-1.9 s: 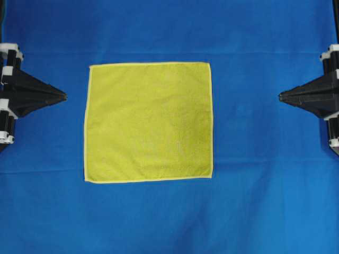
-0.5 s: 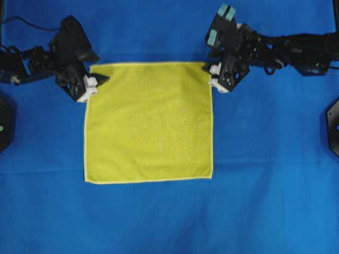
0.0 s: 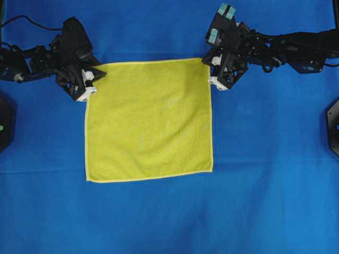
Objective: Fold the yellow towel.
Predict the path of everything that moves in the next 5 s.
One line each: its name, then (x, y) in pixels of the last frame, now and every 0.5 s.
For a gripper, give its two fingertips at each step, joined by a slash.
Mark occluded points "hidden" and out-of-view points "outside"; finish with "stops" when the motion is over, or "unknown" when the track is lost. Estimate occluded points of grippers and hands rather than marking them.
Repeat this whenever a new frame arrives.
yellow towel: (149, 120) (150, 118) (151, 116) (151, 133) (150, 144) (150, 146) (150, 146) (150, 146) (150, 146) stops
robot's left gripper: (101, 61)/(106, 72) (104, 64)/(106, 67) (106, 58)/(107, 62) (107, 104)/(107, 109) (102, 153)/(102, 158) (107, 157)/(107, 162) (102, 158)/(98, 182) (97, 114)/(98, 136) (99, 114)/(102, 135) (99, 120)/(100, 129) (99, 123)/(99, 127)
robot's right gripper: (203, 63)/(207, 54) (205, 62)/(209, 53) (210, 56)/(214, 47) (209, 101)/(211, 90) (208, 142)/(209, 131) (207, 143)/(208, 133) (209, 159)/(211, 130) (206, 123)/(212, 97) (201, 124)/(208, 98) (203, 122)/(205, 114) (202, 120)/(205, 112)

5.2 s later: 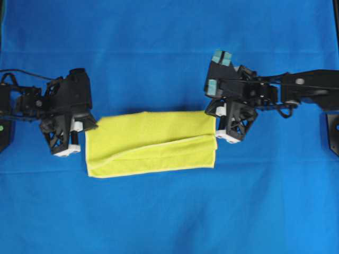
yellow towel: (151, 142) (153, 119) (168, 104) (182, 91) (202, 87) (236, 89) (218, 98) (195, 106) (194, 107) (184, 110) (184, 110)
robot's left gripper: (102, 122)/(102, 126) (93, 115)/(93, 120) (109, 131)/(109, 136) (166, 154)/(166, 159) (192, 159)/(191, 164) (241, 166)/(240, 172) (207, 160)/(207, 165) (181, 163)/(181, 168) (192, 154)/(190, 180) (176, 148)/(173, 175) (134, 96)/(134, 123)
robot's right gripper: (204, 115)/(206, 106) (212, 104)/(214, 93) (213, 66)/(217, 57) (195, 15)/(201, 6) (190, 10)/(195, 0) (239, 16)/(245, 7) (208, 26)/(213, 18) (178, 37)/(181, 28) (174, 44)/(179, 25) (177, 51)/(185, 22) (223, 68)/(231, 36)

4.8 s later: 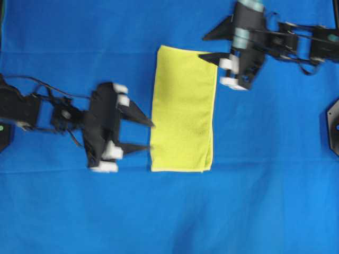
yellow towel: (184, 110) (184, 110) (184, 110) (184, 110) (184, 108) (184, 105) (185, 103) (185, 110) (184, 120) (183, 127) (182, 128)
robot's left gripper: (157, 121)/(154, 149) (111, 87)/(111, 113) (112, 86)/(113, 112) (147, 55)/(153, 78) (162, 46)/(171, 65) (164, 47)/(170, 59) (166, 54)/(168, 59) (165, 40)/(167, 44) (162, 97)/(162, 102) (159, 145)/(158, 150) (160, 138)/(159, 153)
robot's right gripper: (198, 62)/(205, 31) (247, 81)/(254, 51) (247, 82)/(254, 53) (220, 57)/(231, 32) (200, 66)/(209, 43) (202, 64)/(207, 52) (204, 56)/(208, 46) (209, 47)/(213, 37) (210, 95)/(212, 84) (210, 136)/(211, 125) (201, 147)/(204, 126)

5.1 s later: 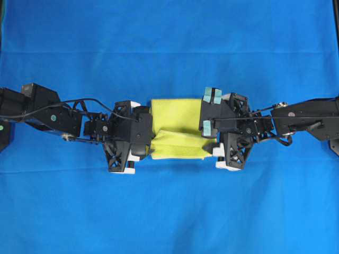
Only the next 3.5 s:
robot's left gripper: (160, 136)/(158, 155) (157, 130)/(155, 152) (127, 124)/(123, 147) (88, 117)/(84, 140) (75, 111)/(72, 134) stops
robot's right gripper: (202, 154)/(204, 125) (210, 150)/(212, 118) (248, 130)/(248, 95) (275, 121)/(276, 91) stops

